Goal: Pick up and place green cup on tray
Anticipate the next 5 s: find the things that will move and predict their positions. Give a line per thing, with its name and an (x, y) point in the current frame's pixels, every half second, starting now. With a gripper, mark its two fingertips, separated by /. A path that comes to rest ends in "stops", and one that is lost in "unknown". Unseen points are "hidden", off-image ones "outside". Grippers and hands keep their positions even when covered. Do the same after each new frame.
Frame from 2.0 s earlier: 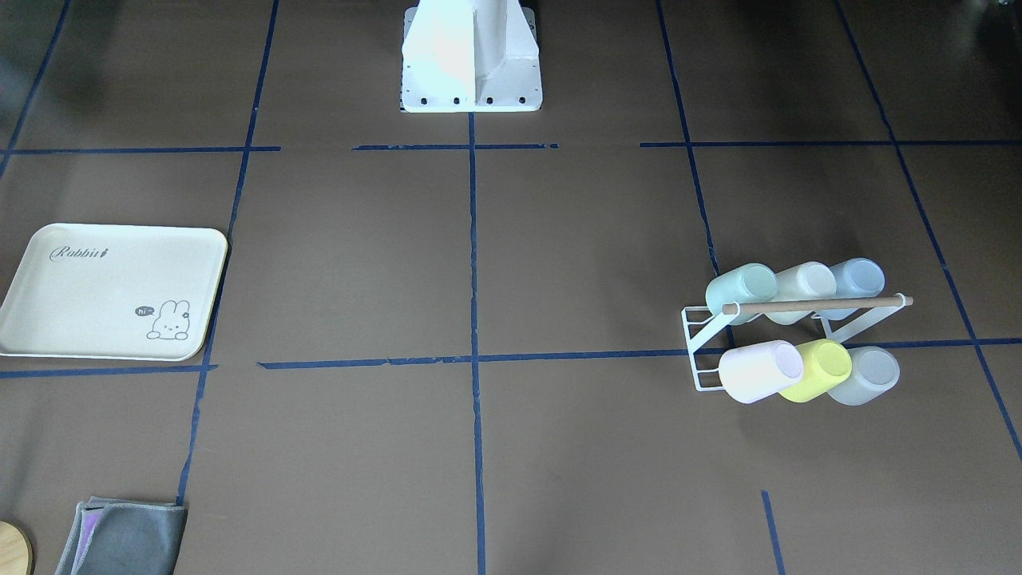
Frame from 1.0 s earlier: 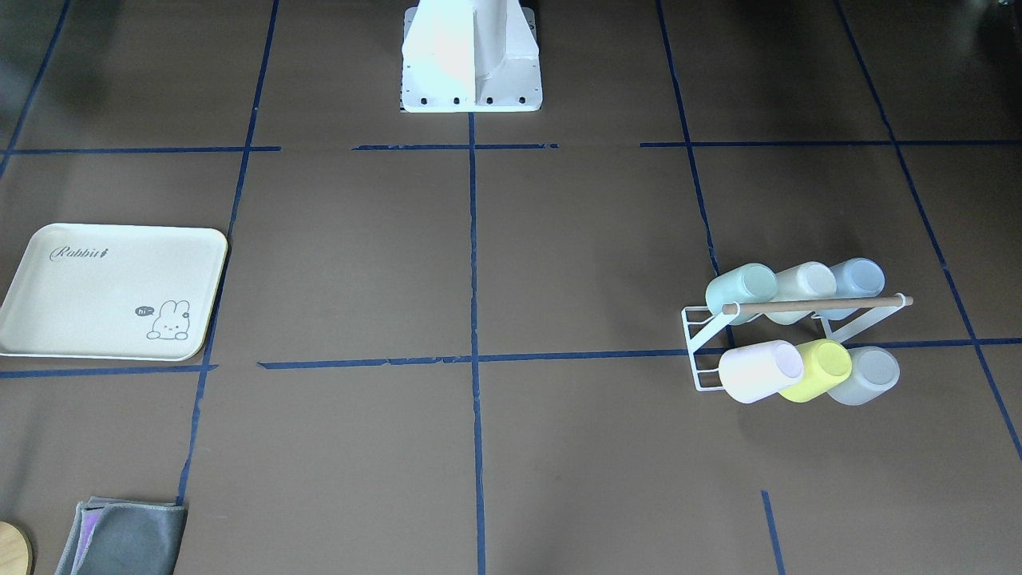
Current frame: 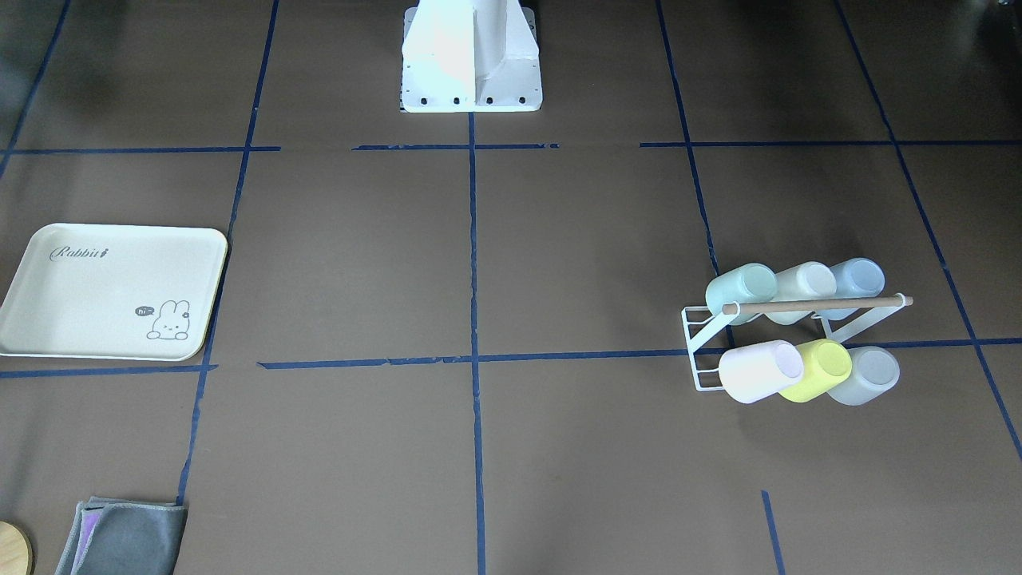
robot's right gripper: outside outside outside (25, 249)/outside (44, 265)/outside (50, 266)/(0, 260) (51, 265)/(8, 260) (50, 264)/(9, 259) (42, 264)/(18, 261) (34, 262)/(30, 262) (40, 243)/(37, 243)

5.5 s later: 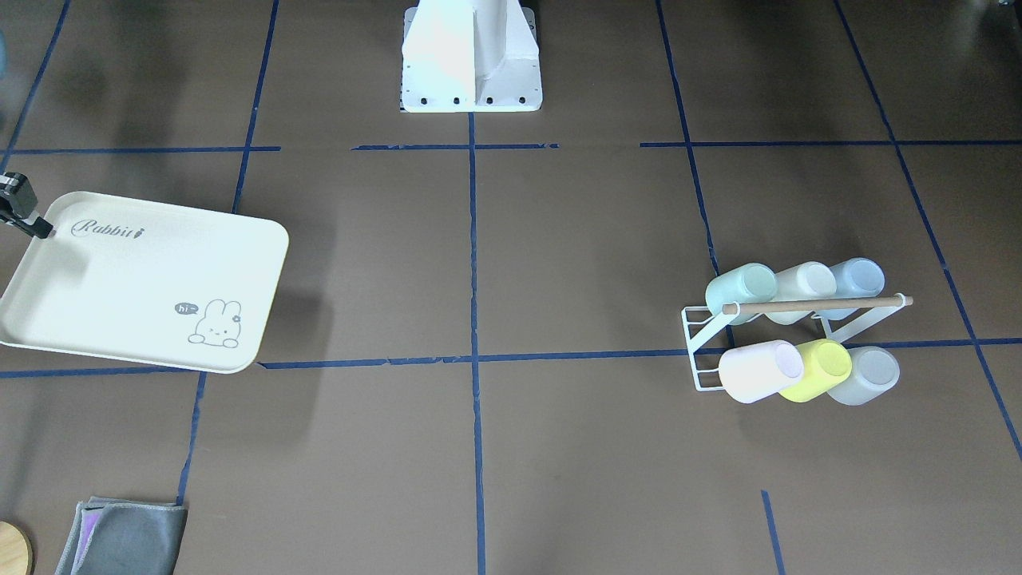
white rabbit tray: (142, 281) (264, 285) (394, 271) (438, 258) (453, 246) (469, 234) (470, 242) stops
robot's left gripper: outside outside outside outside outside outside outside outside outside outside outside/(994, 139)
robot's right gripper: (49, 234)/(46, 234) (158, 239)/(156, 239) (311, 227)/(309, 227) (373, 207)/(370, 207) (382, 199)/(379, 199) (381, 200)/(378, 200) (379, 203)/(376, 203) (390, 202)/(362, 207) (386, 203)/(337, 211) (326, 218)/(272, 218) (247, 219)/(186, 217)

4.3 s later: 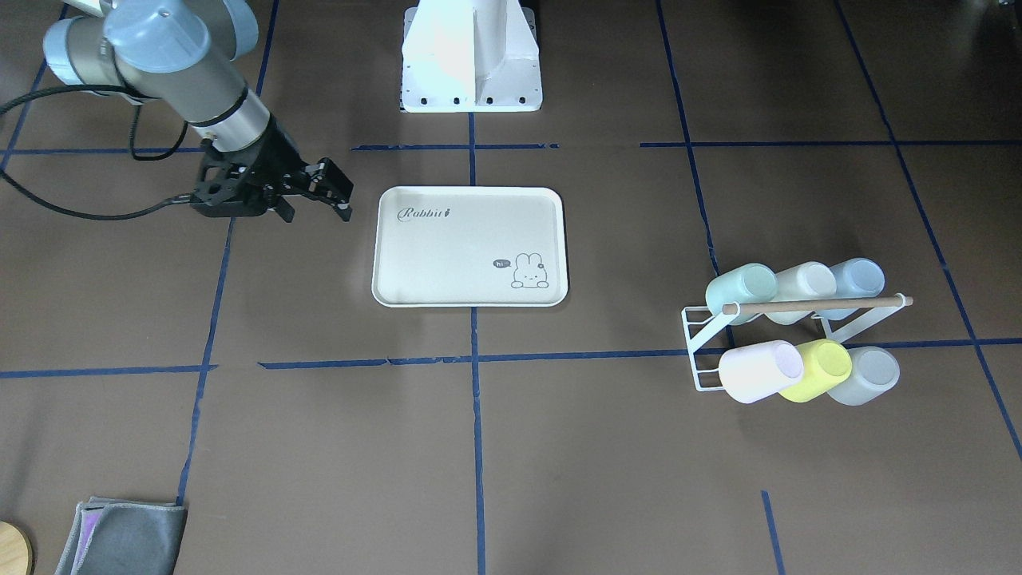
robot's left gripper: outside outside/(1016, 143) outside/(955, 129) (1004, 142)/(912, 120) (938, 145)/(859, 129) (854, 155)/(812, 137) (789, 201)/(787, 171) (743, 232)/(768, 193) (714, 249)/(747, 209) (712, 269)/(746, 227) (707, 289)/(741, 248)
robot's right gripper: (348, 214)/(296, 216) (271, 218)/(212, 218) (169, 220)/(101, 218) (49, 209)/outside (3, 202)/outside outside outside stops

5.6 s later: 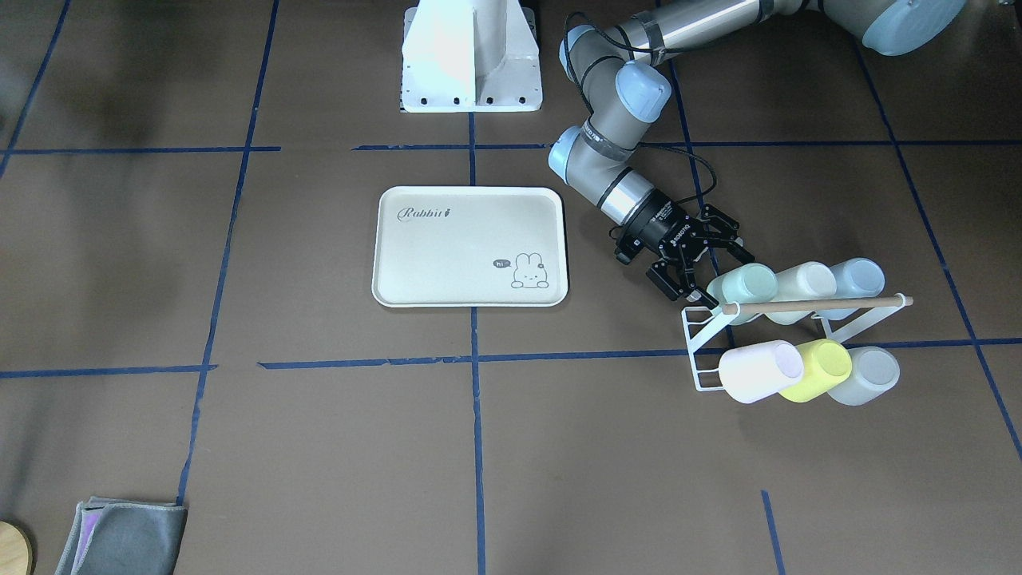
mint green cup: (741, 292) (741, 292) (742, 292) (748, 289) (757, 278) (758, 275) (758, 271) (771, 246) (783, 221) (783, 189) (703, 196)
robot's left gripper: (716, 305)/(750, 265) (731, 313)/(763, 272) (742, 318)/(769, 281) (748, 316)/(771, 285) (757, 308)/(781, 276) (761, 302)/(784, 270) (756, 300)/(779, 269) (759, 286)/(783, 255) (787, 249)/(809, 220) (795, 211)/(801, 195) (724, 209)/(704, 204)

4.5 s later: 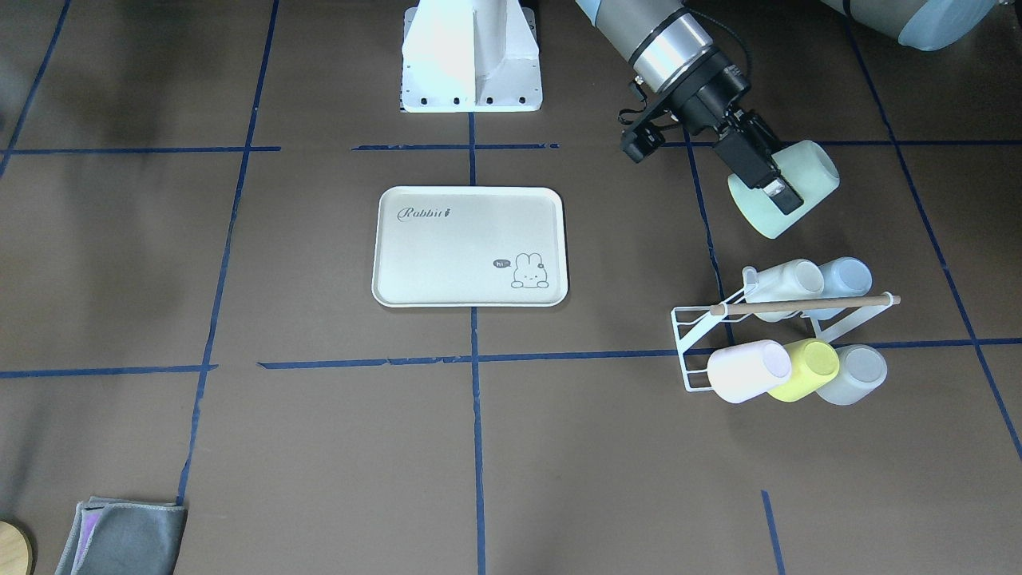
mint green cup: (784, 188) (704, 196) (625, 204) (561, 212) (528, 219) (515, 223) (503, 228) (493, 231) (482, 234) stops
robot's left gripper: (796, 211)/(802, 195) (725, 209)/(706, 204) (637, 212)/(605, 207) (579, 230)/(543, 220) (540, 246)/(503, 228) (522, 241)/(486, 221) (511, 253)/(475, 233) (501, 262)/(465, 243) (485, 262)/(449, 243) (488, 262)/(447, 240) (493, 261)/(444, 234)

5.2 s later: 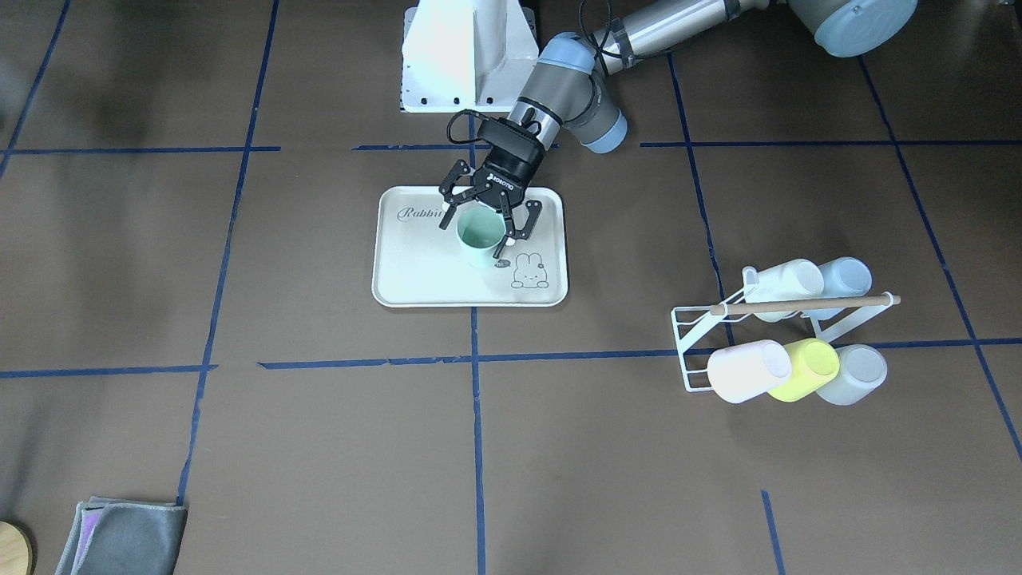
robot's left gripper: (490, 257)/(442, 230) (480, 244)/(431, 214) (488, 231)/(433, 199) (610, 248)/(541, 214) (927, 261)/(843, 233) outside outside outside outside stops

